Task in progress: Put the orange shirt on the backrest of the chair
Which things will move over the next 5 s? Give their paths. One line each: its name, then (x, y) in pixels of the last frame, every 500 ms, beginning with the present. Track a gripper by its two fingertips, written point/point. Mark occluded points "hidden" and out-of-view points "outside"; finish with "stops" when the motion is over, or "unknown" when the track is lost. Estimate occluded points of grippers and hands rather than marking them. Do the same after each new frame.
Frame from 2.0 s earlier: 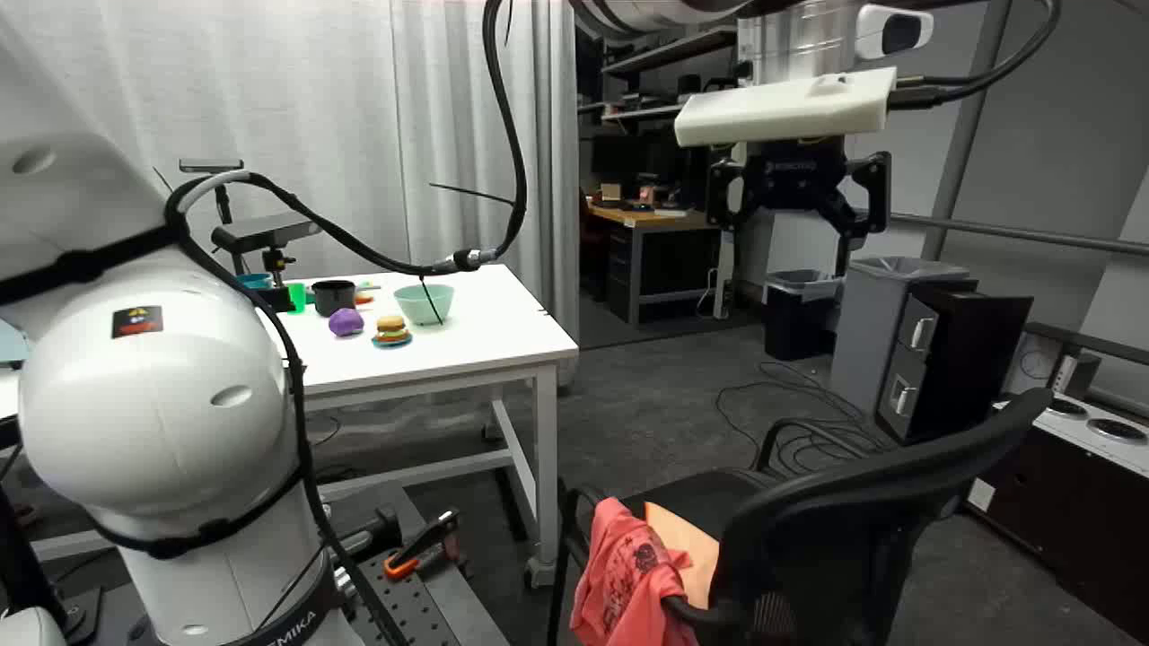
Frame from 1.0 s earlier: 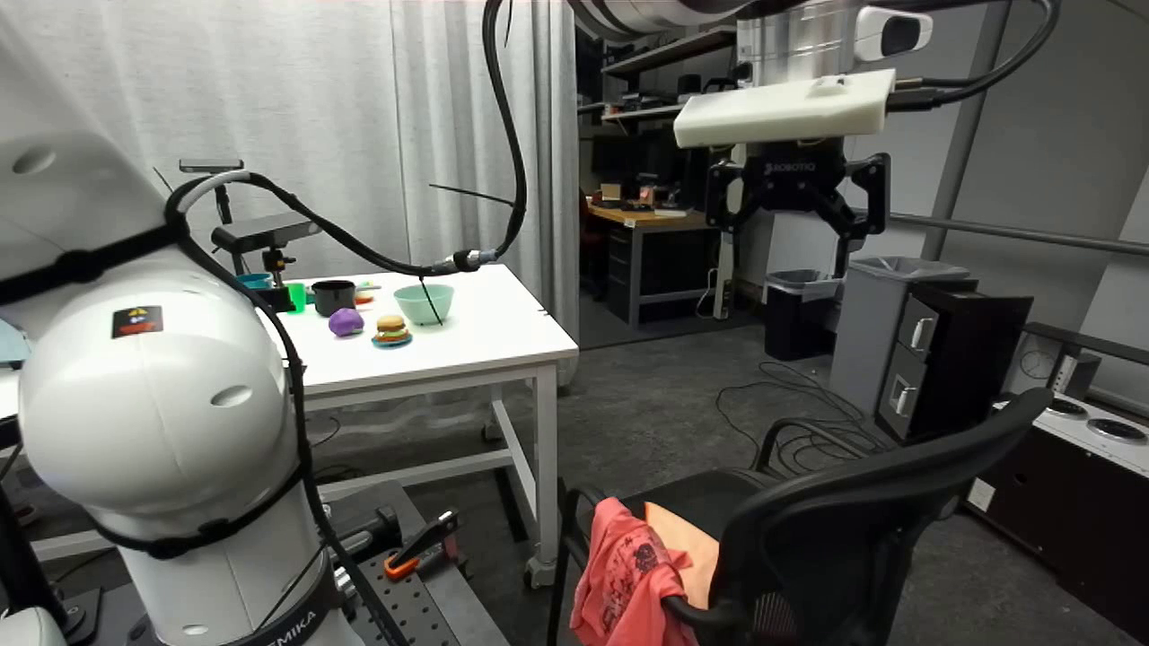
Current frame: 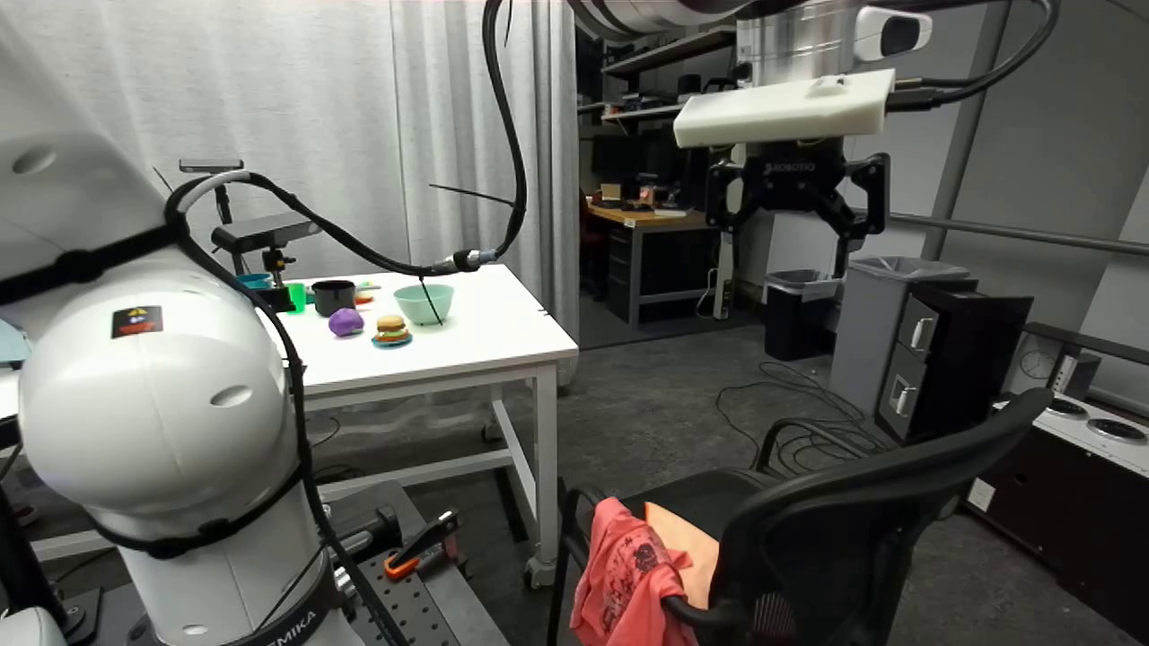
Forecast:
gripper: (839, 273)/(746, 265) (819, 350)/(737, 334) (747, 413)/(683, 392) (684, 456)/(627, 433) (679, 464)/(621, 440) (661, 486)/(604, 462) (657, 525)/(599, 510) (658, 546)/(601, 535) (651, 544)/(618, 540) (642, 534)/(631, 533) (653, 516)/(643, 515)

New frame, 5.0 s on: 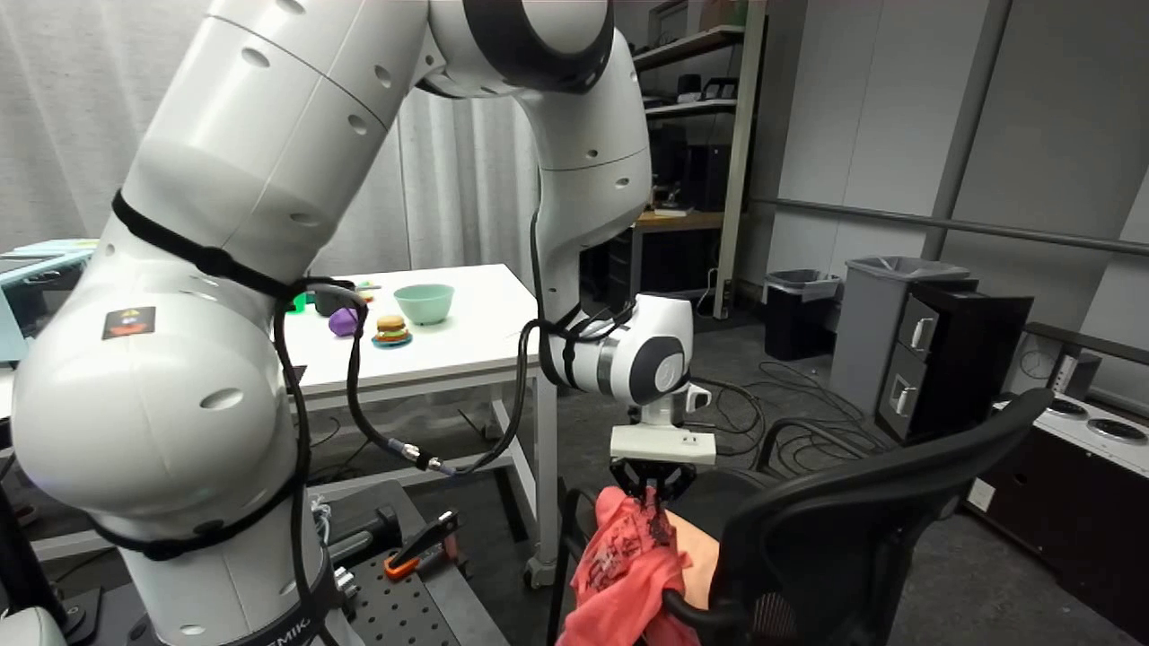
orange shirt: (625, 578) (666, 508) (752, 434) (829, 400) (905, 365) (968, 348) (981, 403) (987, 452) (968, 476) (955, 492) (955, 492)
gripper: (653, 516)/(643, 515) (708, 428)/(698, 428) (771, 349)/(760, 351) (851, 270)/(838, 275) (932, 216)/(916, 223) (1027, 254)/(1005, 260) (1067, 354)/(1041, 357) (1088, 374)/(991, 383) (1084, 347)/(953, 366) (992, 302)/(890, 314) (956, 266)/(863, 276)

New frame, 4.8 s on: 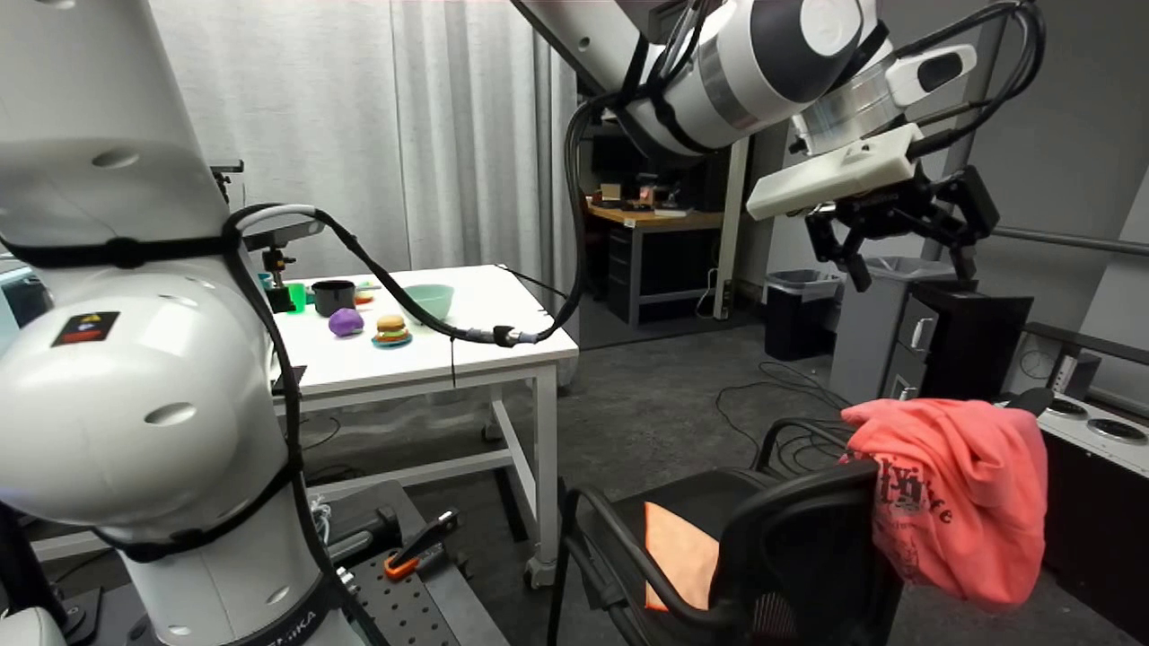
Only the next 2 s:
gripper: (965, 277)/(870, 287) (948, 250)/(855, 260) (931, 237)/(839, 247) stops

